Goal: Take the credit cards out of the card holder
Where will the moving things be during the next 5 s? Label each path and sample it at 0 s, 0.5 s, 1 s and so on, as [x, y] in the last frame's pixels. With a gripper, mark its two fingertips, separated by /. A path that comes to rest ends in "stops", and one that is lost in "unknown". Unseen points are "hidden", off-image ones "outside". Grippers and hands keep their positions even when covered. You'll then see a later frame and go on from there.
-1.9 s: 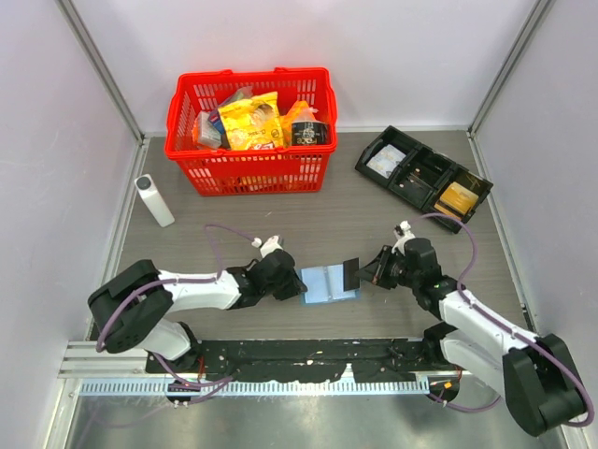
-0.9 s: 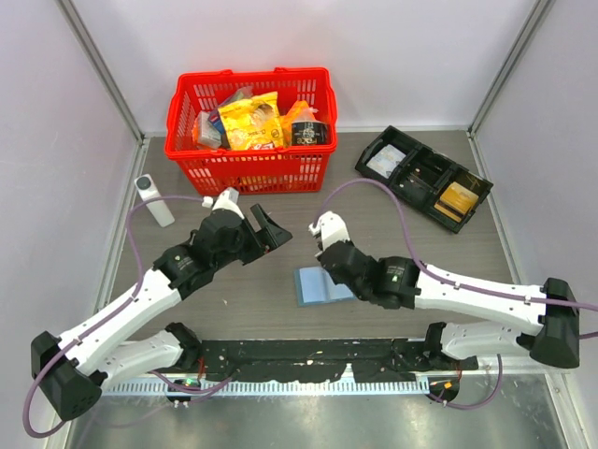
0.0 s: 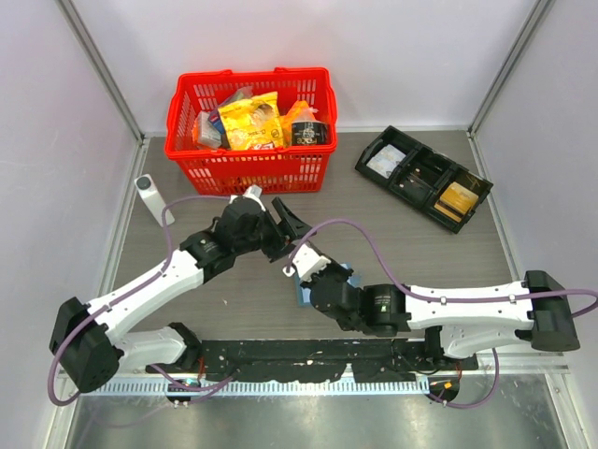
black credit card: [315, 255] [318, 254] [305, 254] [302, 245] [307, 242] [313, 239] [364, 202] [419, 177] [429, 175] stops
robot's left gripper: [298, 247]/[315, 231] [314, 240]/[314, 240] [297, 245]/[297, 245] [291, 237]/[291, 237] [296, 234]/[296, 234] [296, 233]/[298, 231] [254, 191]/[279, 187] [226, 206]/[258, 205] [222, 206]/[253, 203] [224, 207]/[255, 204] [229, 210]/[257, 207]
robot's right gripper: [319, 255]/[319, 255] [319, 256]/[319, 256] [314, 261]/[331, 249] [319, 255]/[334, 252] [313, 246]/[319, 244] [322, 238]/[322, 238] [371, 202]/[371, 202] [425, 175]/[425, 175] [433, 159]/[433, 159] [423, 161]/[425, 164] [434, 160]/[443, 169]

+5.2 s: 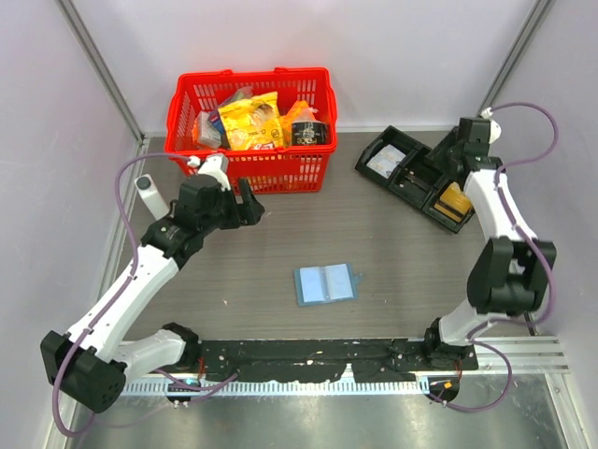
blue card holder: [325, 284] [325, 284] [325, 284] [326, 284] [323, 286] [317, 288] [303, 294] [298, 297] stops
robot's left gripper: [238, 212]/[264, 209] [275, 260]/[298, 259] [301, 283]/[319, 282] [308, 291]/[319, 291] [311, 293]/[319, 292] [308, 298]/[315, 296] [289, 299]/[296, 297] [270, 301]/[278, 298] [265, 299]/[272, 296] [283, 296]/[286, 295] [279, 302]/[281, 301]
robot's right gripper: [429, 157]/[441, 166] [366, 216]/[382, 220] [338, 261]/[354, 262] [338, 273]/[351, 275] [339, 277]/[346, 278] [330, 279]/[336, 280] [309, 281]/[315, 281] [284, 295]/[289, 294] [279, 291]/[290, 289] [300, 292]/[309, 291] [296, 294]/[304, 293]

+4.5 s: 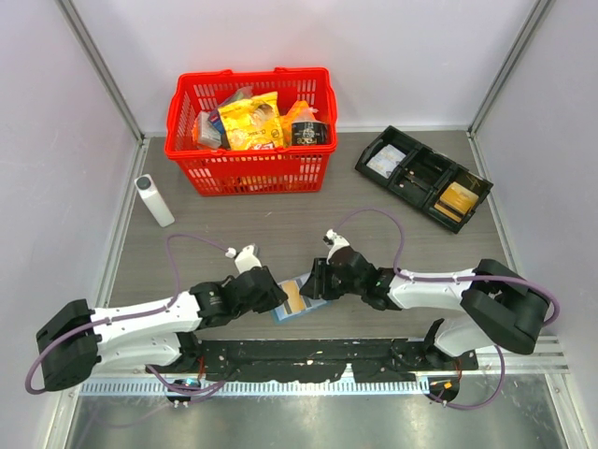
gold credit card: [292, 297] [292, 297] [292, 297] [292, 297] [292, 297] [293, 297] [295, 296] [305, 288] [314, 277] [316, 272] [306, 280]
robot's left gripper: [283, 296]/[286, 295] [279, 302]/[281, 301] [280, 301]/[282, 300] [280, 301]/[282, 301] [281, 301]/[283, 300] [282, 301]/[283, 300] [282, 301]/[283, 301] [282, 301]/[283, 301] [272, 285]/[275, 283] [274, 260]/[293, 251] [282, 266]/[299, 256]
robot's right gripper: [301, 292]/[310, 291] [297, 293]/[304, 293] [299, 295]/[300, 295] [311, 288]/[312, 288] [302, 292]/[306, 293] [297, 294]/[298, 294] [299, 293]/[300, 293] [310, 287]/[310, 287] [328, 268]/[328, 268] [318, 272]/[318, 272] [308, 276]/[308, 276]

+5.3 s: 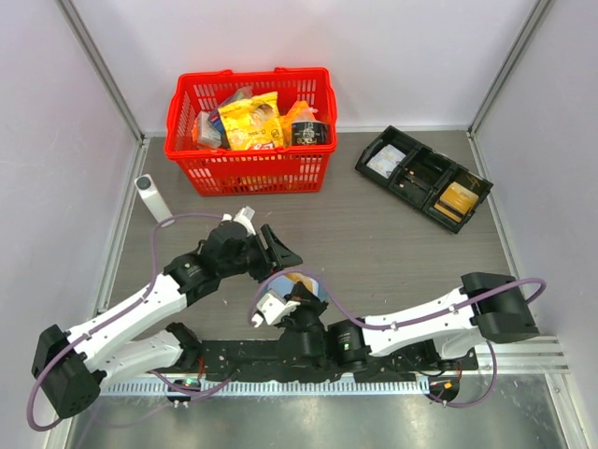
gold credit card: [301, 283] [298, 280] [300, 274] [301, 268] [308, 260] [342, 241] [375, 222] [425, 203] [454, 195] stops
robot's left gripper: [289, 269]/[301, 260] [294, 266]/[294, 266] [287, 262]/[288, 261] [291, 254]/[291, 254] [299, 251]/[299, 251] [294, 246]/[299, 243] [240, 215]/[258, 206] [221, 242]/[247, 237] [218, 247]/[245, 243] [213, 249]/[241, 245] [212, 250]/[241, 246]
robot's right gripper: [298, 282]/[298, 282] [292, 286]/[298, 280] [307, 266]/[332, 254] [312, 266]/[326, 266] [309, 259]/[313, 259] [326, 250]/[326, 250] [369, 219]/[369, 219] [439, 201]/[439, 201] [471, 185]/[471, 185] [463, 181]/[463, 181] [464, 188]/[470, 195]

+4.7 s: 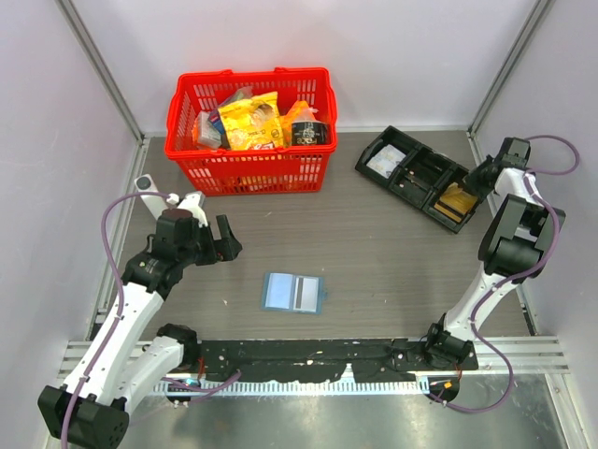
blue card holder: [293, 293] [293, 293] [293, 293] [293, 293] [293, 293] [293, 293] [295, 293] [301, 292] [307, 293] stops
robot's left gripper: [212, 250]/[241, 246] [212, 250]/[241, 246] [214, 251]/[243, 247] [215, 251]/[243, 247] [216, 251]/[244, 247] [226, 256]/[252, 250] [252, 278]/[273, 274] [264, 291]/[276, 288] [278, 298]/[285, 294] [277, 291]/[285, 287] [296, 291]/[301, 291]
robot's right gripper: [461, 187]/[461, 187] [475, 185]/[483, 194] [472, 157]/[478, 162] [459, 188]/[460, 188] [462, 201]/[464, 203] [416, 170]/[425, 175] [343, 241]/[352, 243] [301, 293]/[310, 292] [311, 293]/[321, 291] [313, 288]/[324, 285] [323, 284]/[335, 283]

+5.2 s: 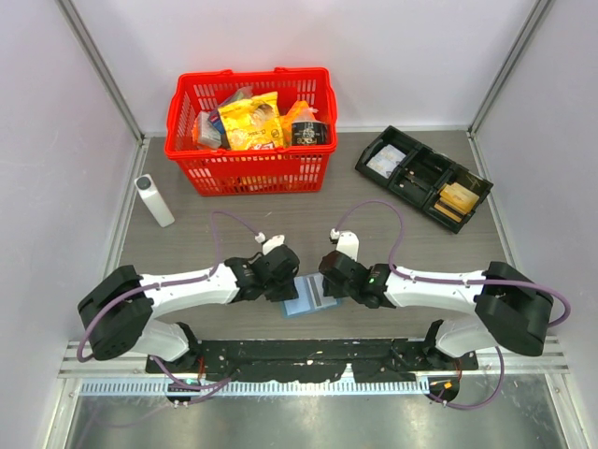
robot's left gripper: [292, 295]/[297, 294] [281, 300]/[285, 300] [281, 301]/[285, 300] [281, 301]/[285, 300] [281, 302]/[285, 302] [283, 303]/[287, 303] [285, 303]/[288, 302] [288, 295]/[292, 295] [293, 294]/[297, 294] [289, 299]/[293, 299] [289, 300]/[293, 300]
robot's right gripper: [324, 285]/[336, 283] [324, 288]/[335, 287] [325, 290]/[331, 289] [319, 287]/[328, 286] [316, 288]/[323, 286] [315, 289]/[324, 287] [318, 279]/[331, 276] [319, 284]/[332, 281] stops

